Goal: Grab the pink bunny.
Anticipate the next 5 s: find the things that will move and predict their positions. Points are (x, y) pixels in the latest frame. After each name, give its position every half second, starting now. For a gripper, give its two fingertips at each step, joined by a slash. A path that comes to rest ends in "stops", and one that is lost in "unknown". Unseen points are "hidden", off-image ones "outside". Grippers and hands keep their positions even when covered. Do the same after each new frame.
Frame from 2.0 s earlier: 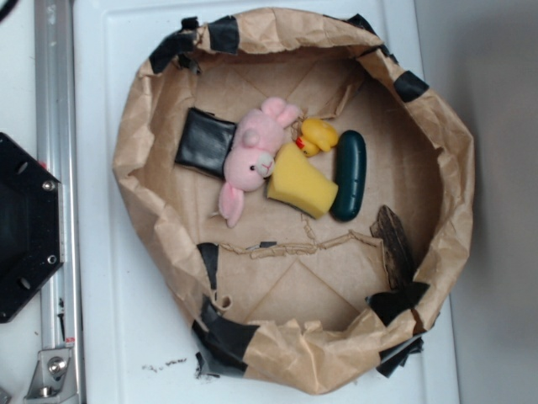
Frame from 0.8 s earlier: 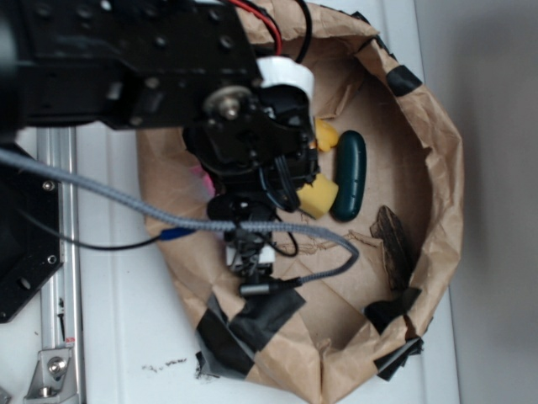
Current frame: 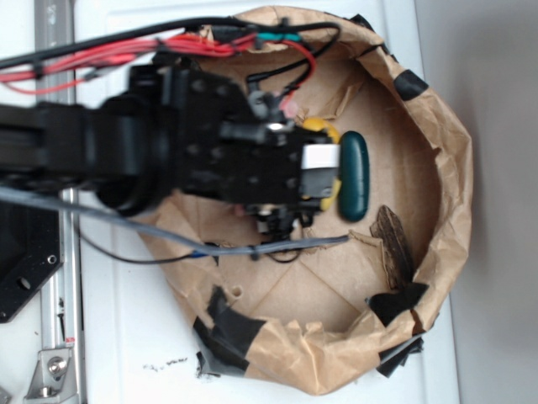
pink plush bunny: (255, 155) (255, 155) (255, 155) (255, 155) (255, 155) (256, 160) (266, 158) (264, 157) (261, 157) (261, 167) (261, 178)
yellow sponge: (308, 177) (328, 169) (336, 180) (314, 200) (305, 205) (303, 206) (318, 207) stops
dark green toy cucumber: (354, 176) (369, 163) stops
black robot gripper: (282, 139)/(277, 194) (301, 128)/(294, 189) (309, 123)/(303, 187) (308, 126)/(303, 191) (271, 118)/(270, 184) (240, 114)/(247, 178) (273, 114)/(281, 172) (269, 112)/(276, 167) (264, 109)/(271, 163) (304, 124)/(300, 183) (345, 139)/(330, 202)

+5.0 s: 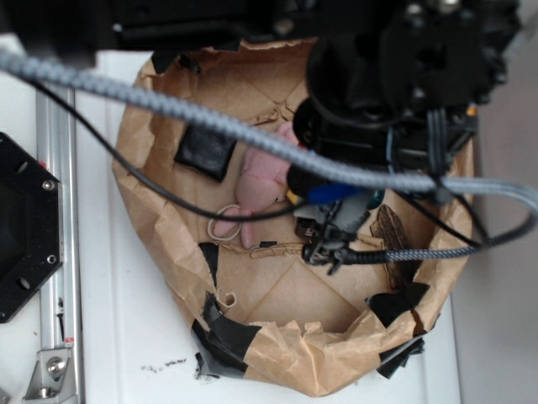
pink plush bunny: (261, 178) (261, 180) (261, 182) (256, 193) (247, 210) (243, 210) (242, 210) (248, 213) (251, 215) (250, 214) (246, 214)
yellow sponge: (317, 206) (317, 206) (317, 206) (317, 206) (317, 206) (317, 206) (317, 206) (317, 206) (330, 212) hidden (328, 210)
black robot gripper: (345, 139)/(330, 202) (309, 131)/(297, 197) (307, 146)/(300, 207) (297, 154)/(292, 215) (282, 158)/(277, 224) (249, 162)/(263, 214) (239, 164)/(260, 217) (272, 169)/(281, 221) (294, 173)/(292, 219) (312, 163)/(302, 224) (267, 153)/(267, 220)

